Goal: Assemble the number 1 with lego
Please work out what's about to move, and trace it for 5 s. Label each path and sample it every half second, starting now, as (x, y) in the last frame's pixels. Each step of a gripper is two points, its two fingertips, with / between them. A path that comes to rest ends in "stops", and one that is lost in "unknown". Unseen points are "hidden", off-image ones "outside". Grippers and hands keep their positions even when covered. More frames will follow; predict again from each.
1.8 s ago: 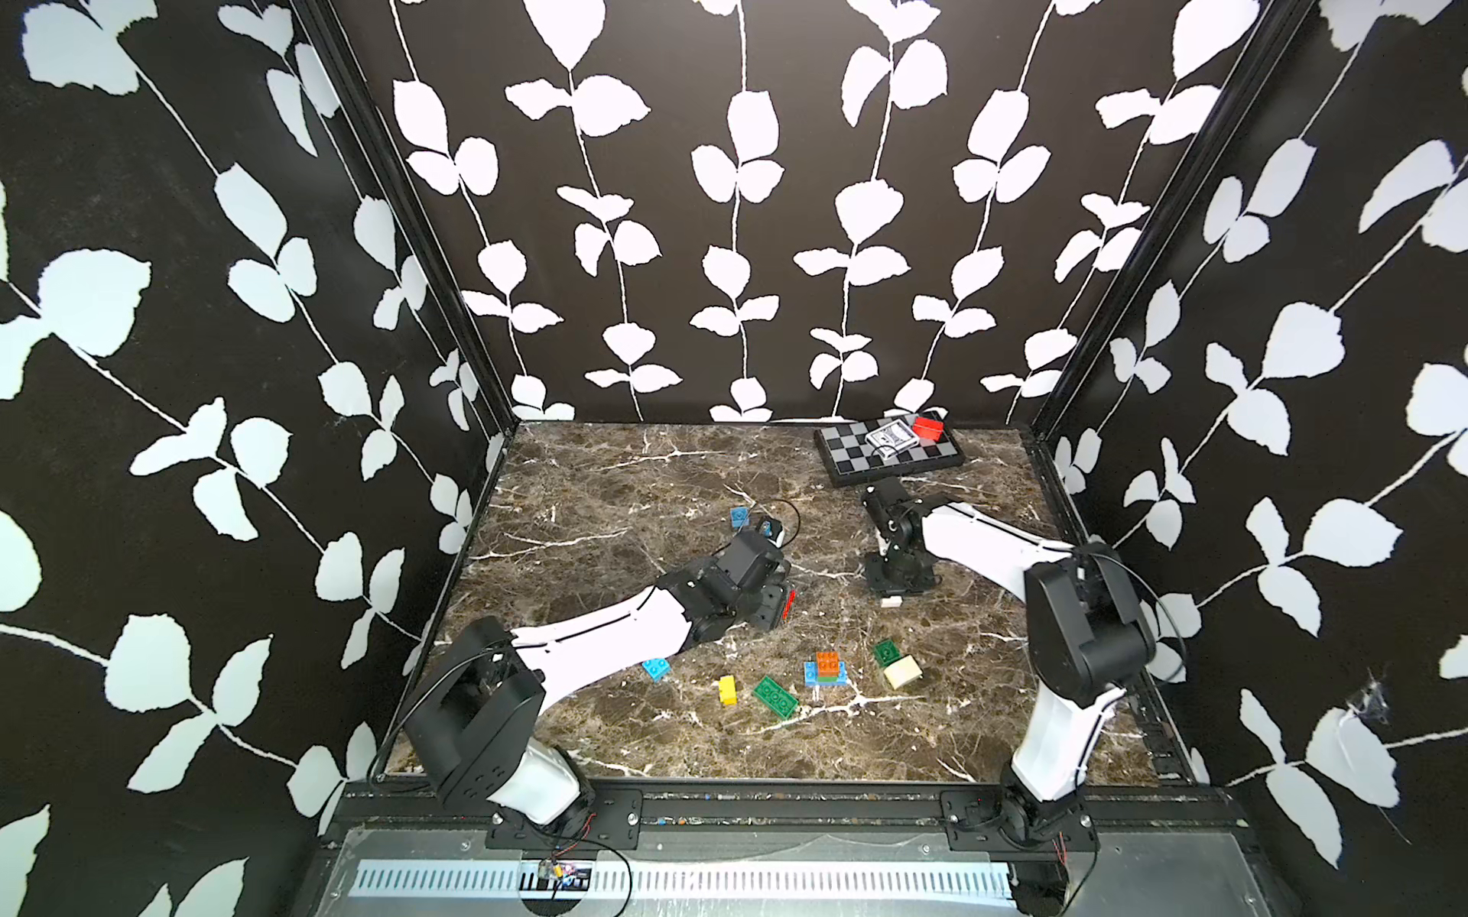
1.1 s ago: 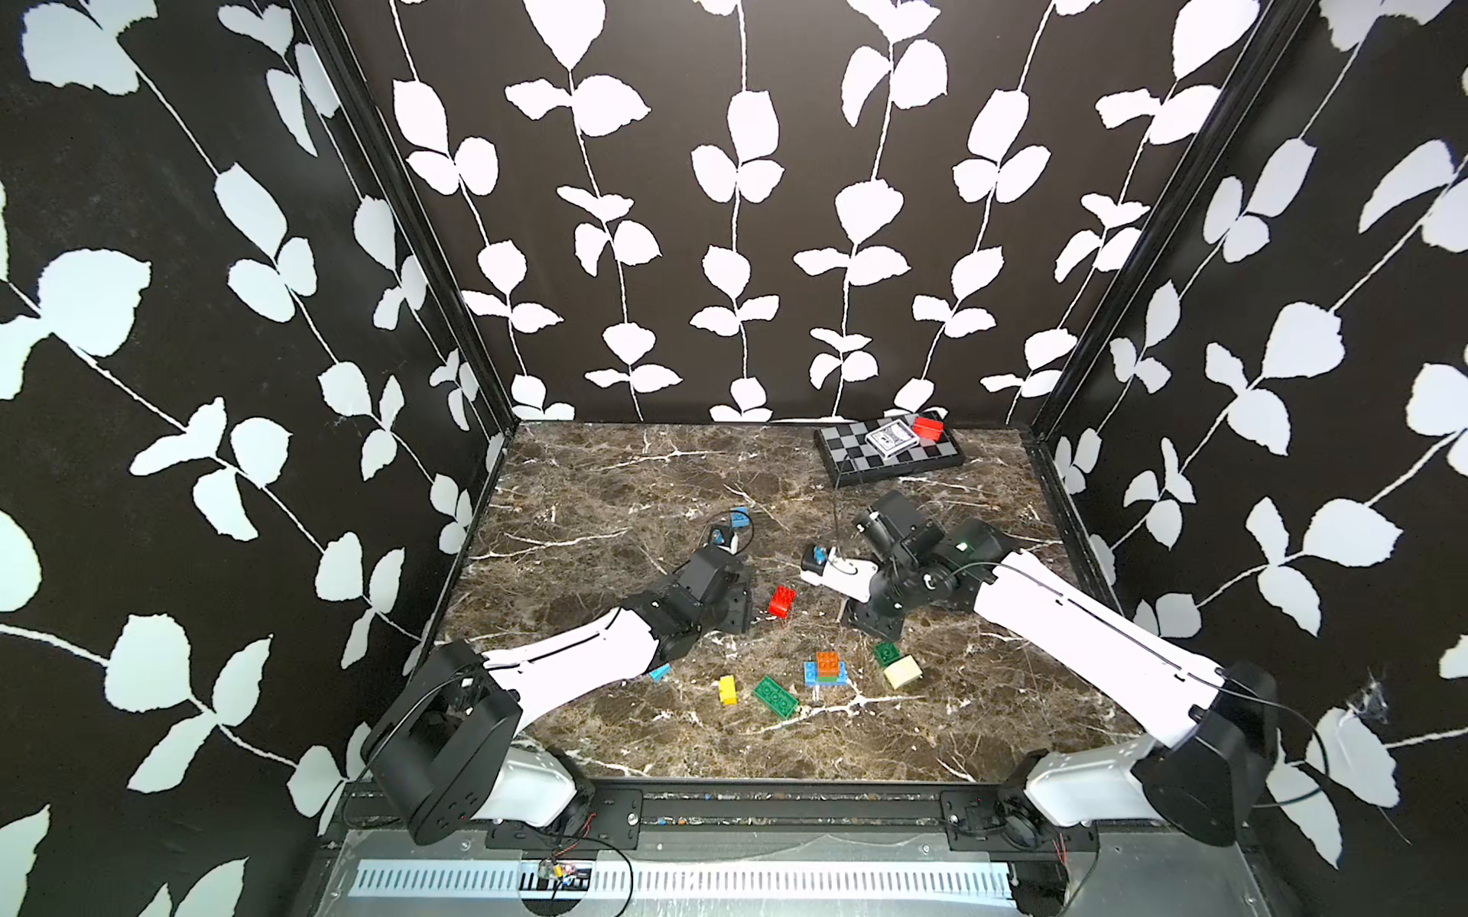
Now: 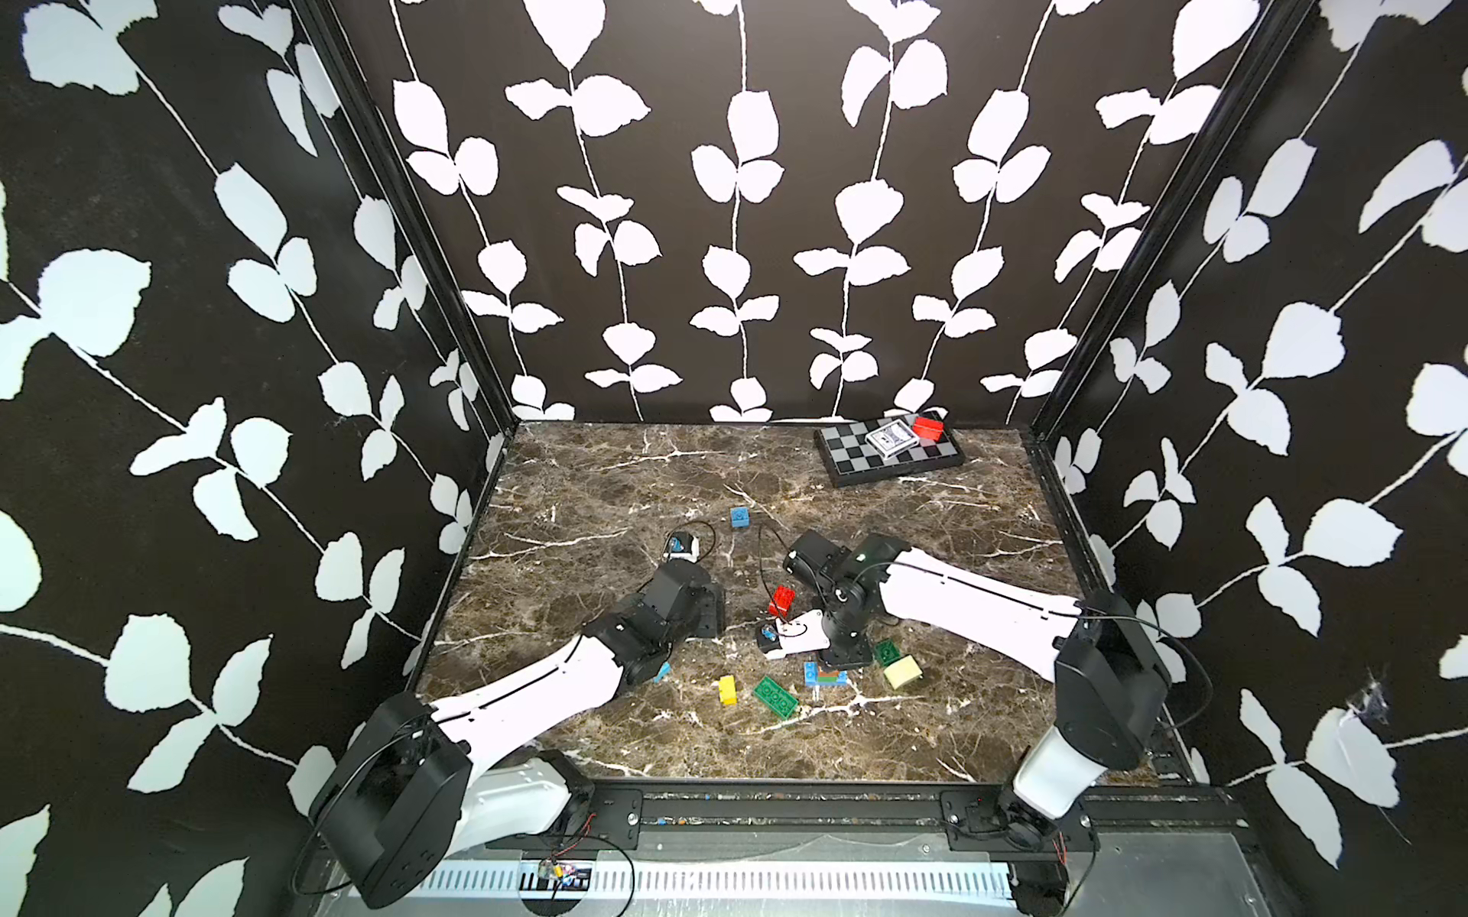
robot's left gripper: (684, 592)/(722, 593) (683, 593)/(721, 594) (684, 594)/(722, 595) (685, 594)/(722, 595) (680, 592)/(718, 592) (682, 594)/(719, 594) (688, 594)/(725, 598) (751, 575)/(786, 590) (695, 585)/(735, 593) (654, 615)/(690, 608) (662, 623)/(684, 615)
robot's right gripper: (827, 669)/(823, 651) (825, 668)/(822, 649) (824, 663)/(821, 644) (826, 667)/(824, 648) (825, 671)/(823, 652) (824, 679)/(821, 653) (814, 644)/(834, 600) (895, 603)/(936, 609) stops

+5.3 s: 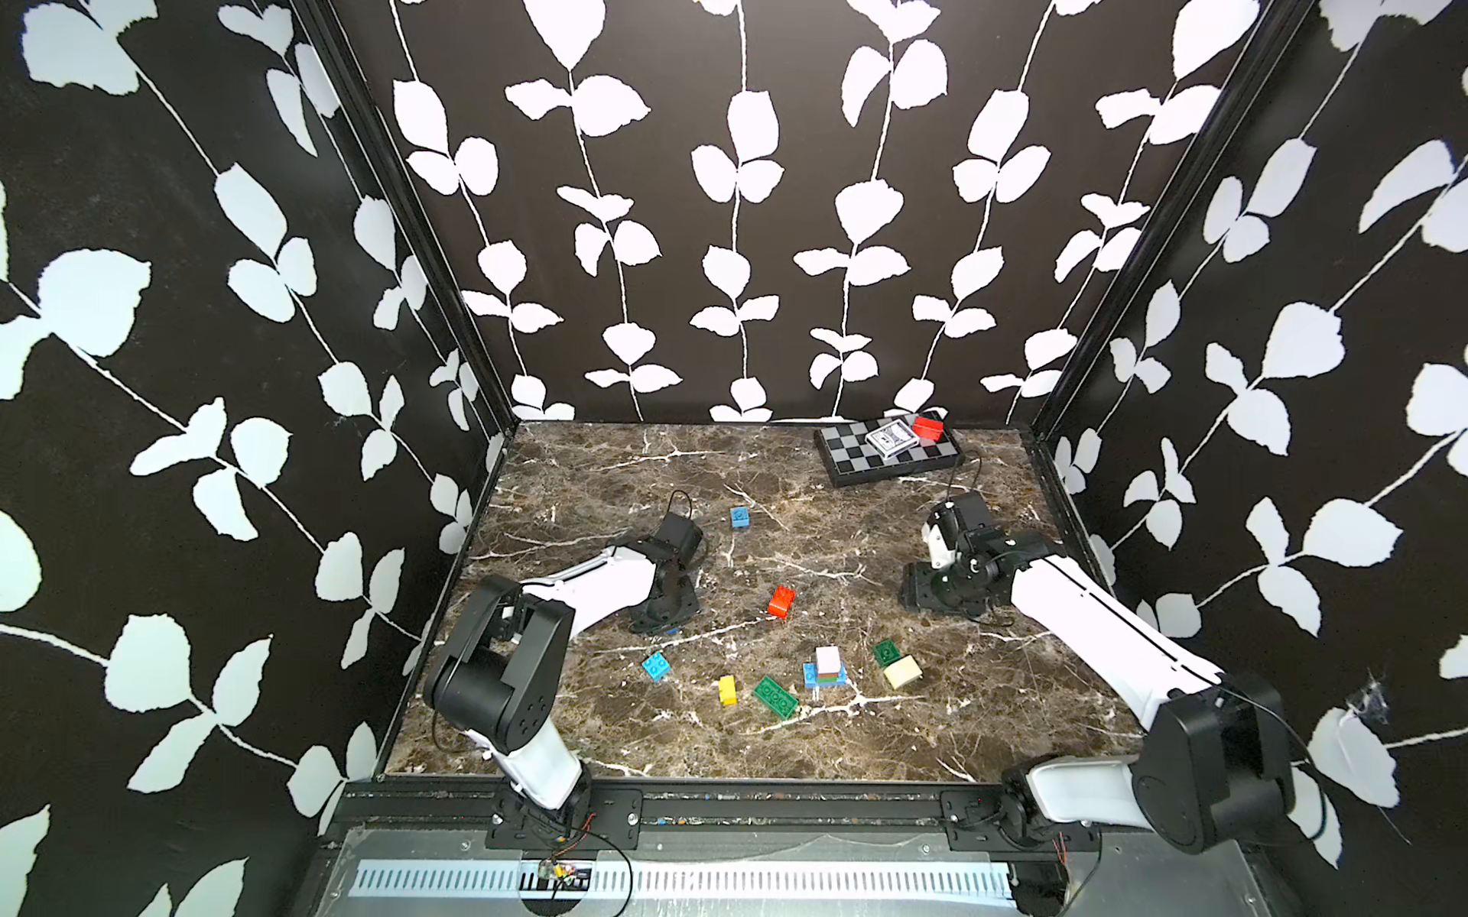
dark blue lego brick: hidden (743, 575) (759, 577) (779, 579) (784, 581) (808, 607) (840, 643) (830, 652) stops
robot's left gripper: (664, 624)/(677, 619) (726, 582)/(736, 578) (783, 576)/(789, 572) (792, 584)/(798, 581) (793, 586)/(799, 582) (762, 594)/(780, 596) (697, 605)/(730, 602) (686, 590)/(721, 586) stops
robot's right gripper: (900, 598)/(938, 602) (844, 590)/(869, 562) (798, 613)/(808, 568) (785, 598)/(791, 569) (783, 594)/(786, 575) (809, 598)/(813, 578) (848, 674)/(843, 653) (836, 669)/(831, 650) stops

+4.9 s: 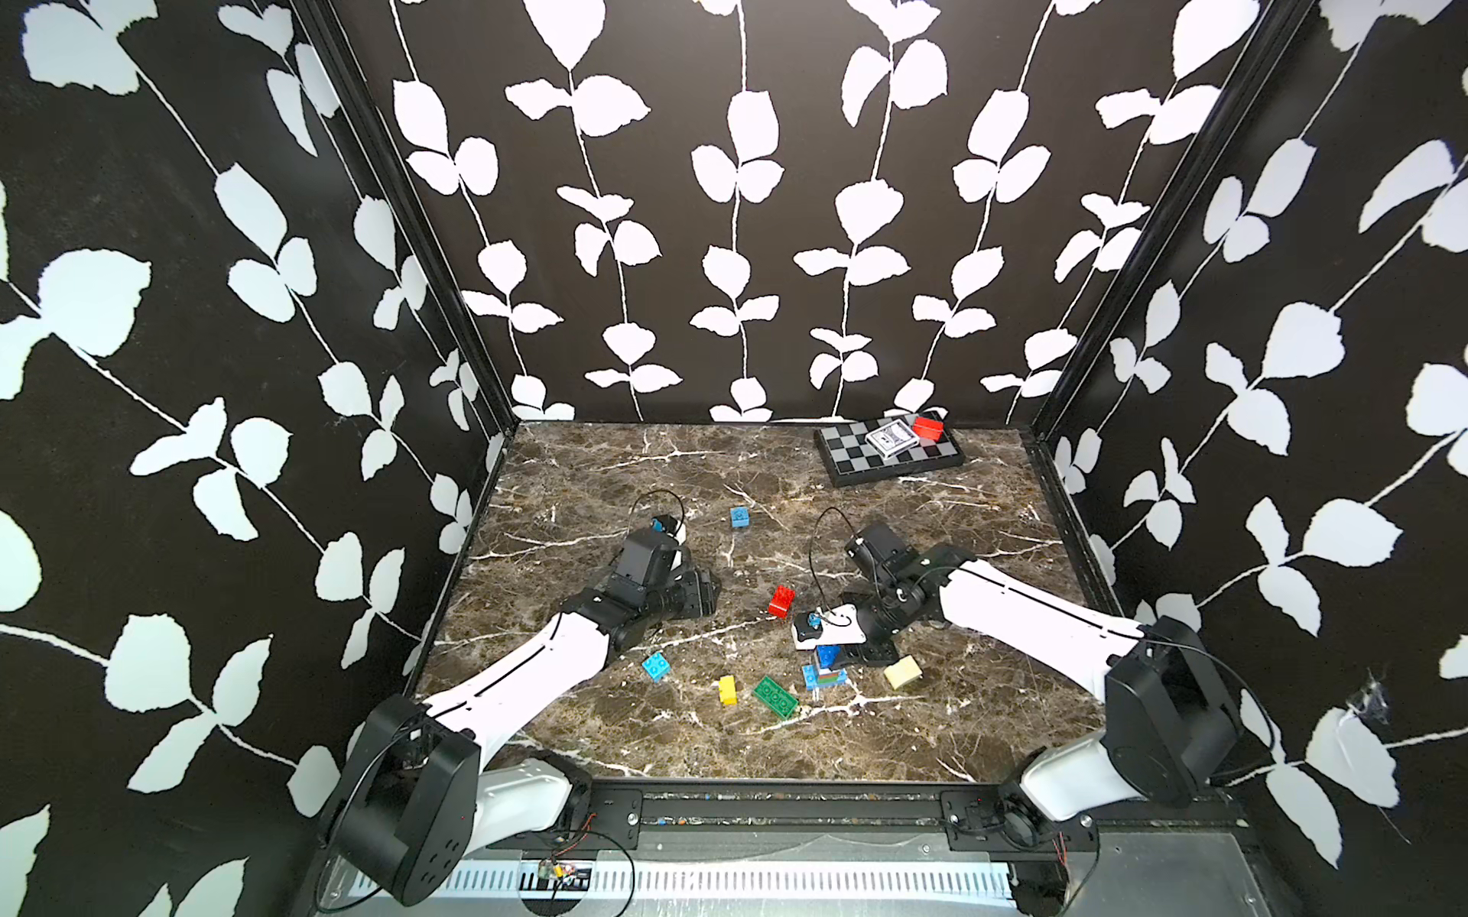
robot's left gripper: (685, 588)/(719, 585) (683, 584)/(717, 581) (730, 586)/(762, 588) (733, 598)/(763, 598) (723, 602)/(755, 602) (717, 598)/(749, 598) (701, 598)/(735, 598) (703, 599)/(737, 601) (764, 573)/(793, 588) (771, 578)/(795, 596) (773, 583)/(800, 599)
robot's right gripper: (833, 669)/(828, 651) (835, 674)/(826, 630) (853, 619)/(869, 609) (841, 650)/(863, 642) (831, 648)/(852, 640) (834, 654)/(854, 647) (835, 655)/(857, 647) (833, 618)/(865, 610) (884, 595)/(917, 595) (898, 601)/(931, 602) (900, 601)/(932, 602)

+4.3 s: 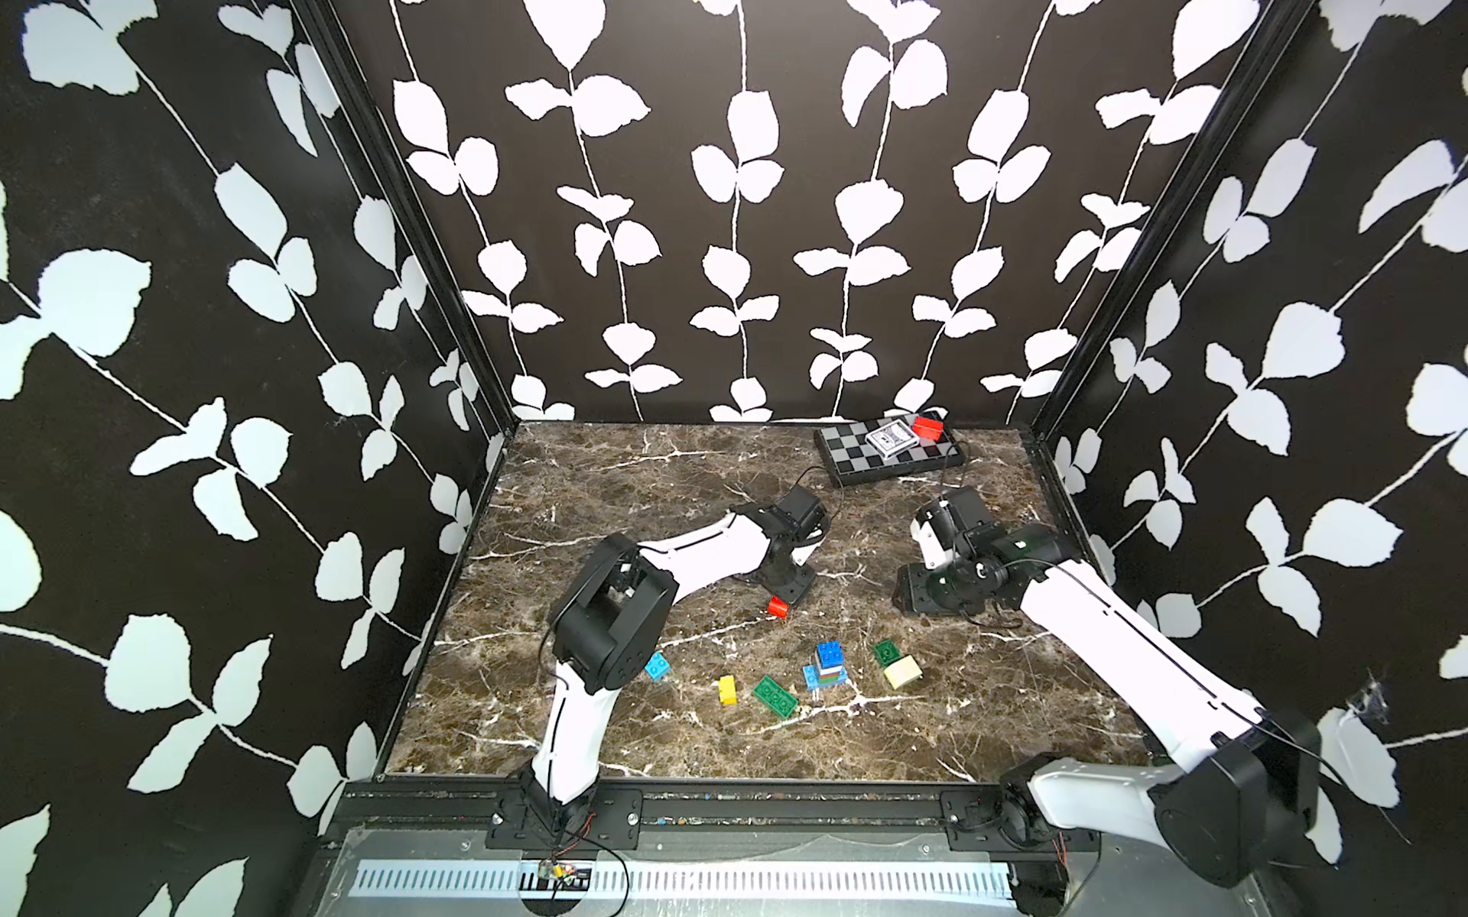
robot's left gripper: (775, 576)/(801, 595) (771, 583)/(796, 599) (774, 591)/(795, 603) (771, 590)/(785, 600) (810, 586)/(818, 604) (829, 617)/(835, 636) (830, 636)/(836, 656) stops
robot's right gripper: (895, 601)/(928, 602) (900, 600)/(932, 601) (901, 604)/(932, 605) (901, 604)/(931, 605) (902, 606)/(932, 607) (910, 610)/(941, 613) (918, 614)/(947, 620) stops

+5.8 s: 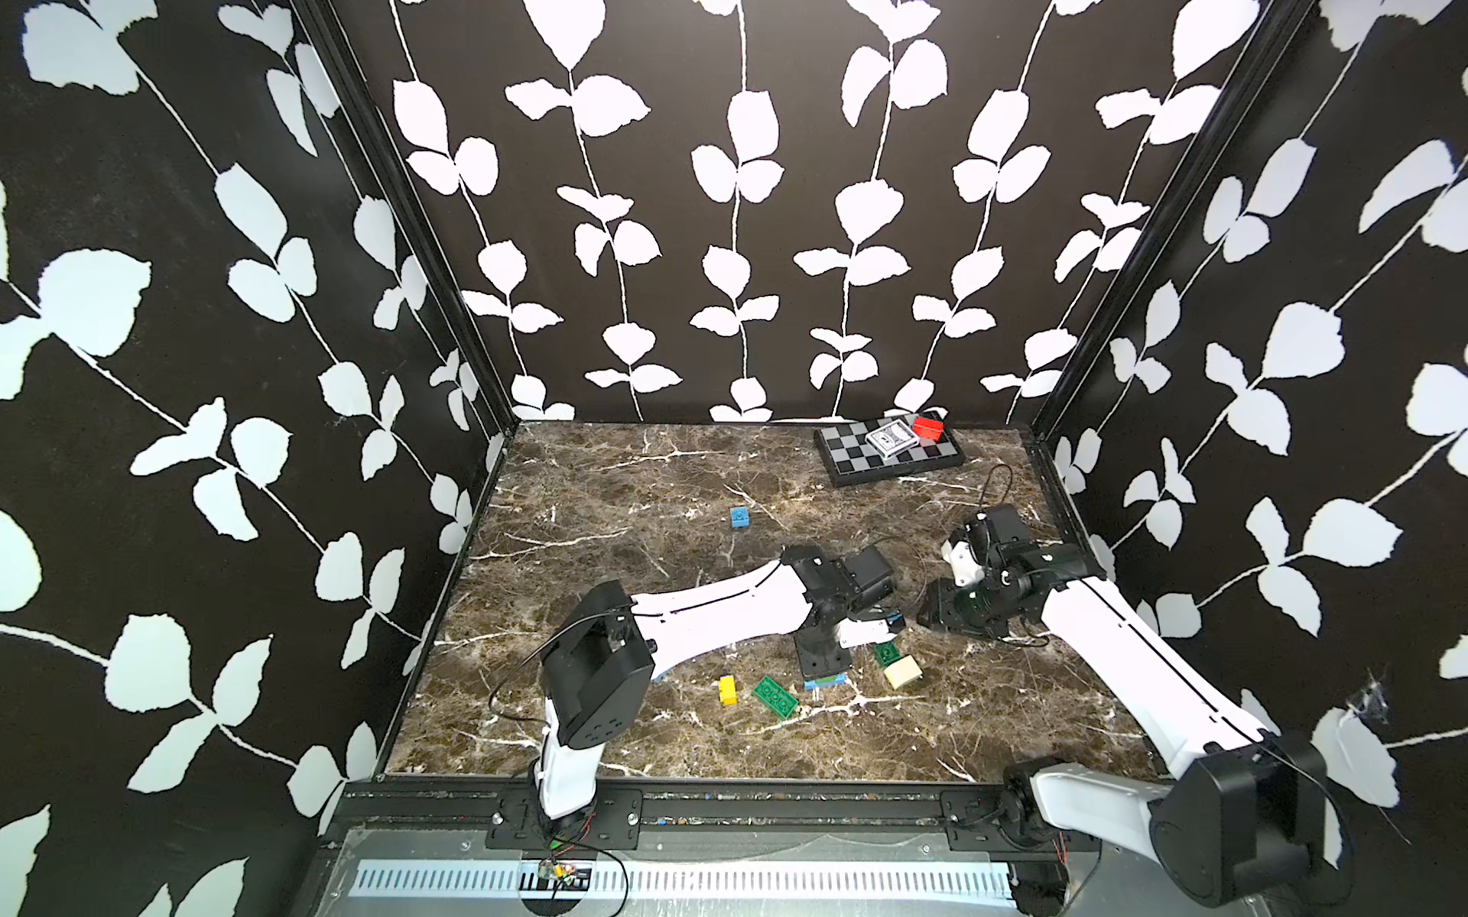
robot's left gripper: (819, 643)/(827, 676) (824, 630)/(837, 679) (779, 576)/(811, 603) (757, 588)/(792, 601) (752, 588)/(787, 600) (744, 590)/(779, 602) (738, 590)/(773, 601) (737, 590)/(773, 601) (724, 582)/(762, 594) (699, 579)/(740, 588) (698, 577)/(738, 585)
robot's right gripper: (919, 620)/(948, 626) (917, 620)/(948, 627) (868, 644)/(896, 643) (838, 645)/(865, 641) (832, 647)/(857, 643) (833, 650)/(851, 646) (833, 652)/(849, 647) (844, 639)/(874, 629) (843, 689)/(866, 667) (816, 685)/(841, 661) (819, 678)/(841, 659)

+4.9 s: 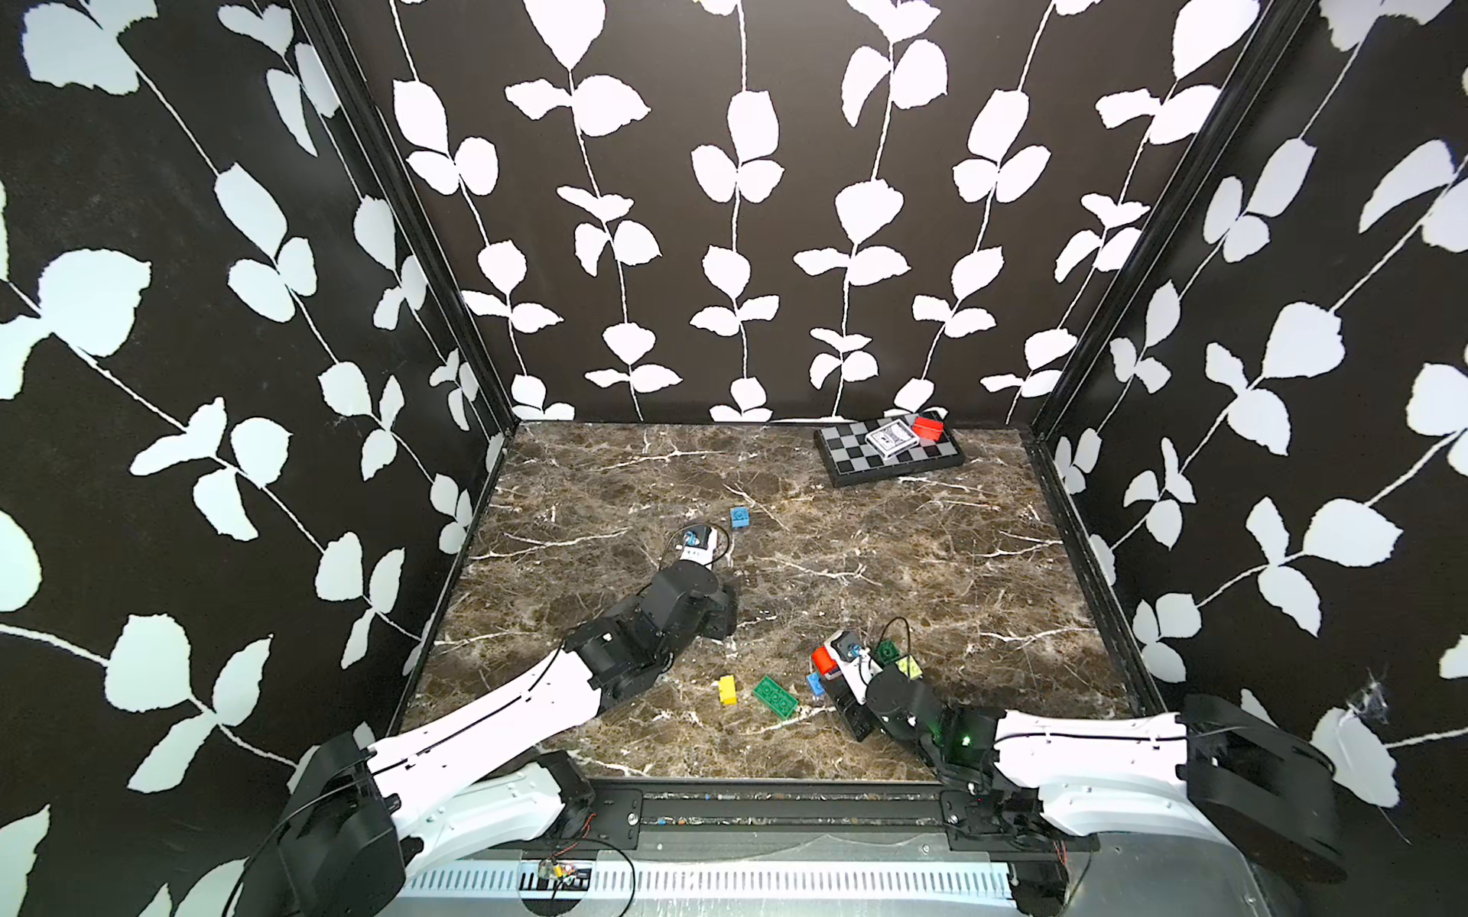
red lego brick: (826, 658) (826, 660) (828, 665) (849, 635) (826, 587) hidden hidden hidden hidden (829, 583) (826, 579)
light blue, green and orange lego stack: (828, 679) (826, 679) (828, 683) (851, 669) (851, 642) (847, 636) (844, 630) stops
robot's left gripper: (698, 577)/(738, 585) (698, 578)/(738, 586) (698, 577)/(738, 585) (689, 571)/(730, 577) (678, 567)/(719, 571) (665, 566)/(706, 568) (662, 565)/(703, 567) (662, 569)/(703, 570) (664, 566)/(705, 567) (668, 568)/(709, 569) (684, 587)/(723, 586)
robot's right gripper: (821, 681)/(844, 661) (818, 673)/(835, 658) (821, 674)/(836, 661) (844, 652)/(861, 640) (833, 618)/(851, 611) (832, 598)/(851, 596) (830, 604)/(848, 603) (828, 606)/(846, 606) (819, 605)/(846, 605) (837, 584)/(867, 586) (850, 597)/(876, 584)

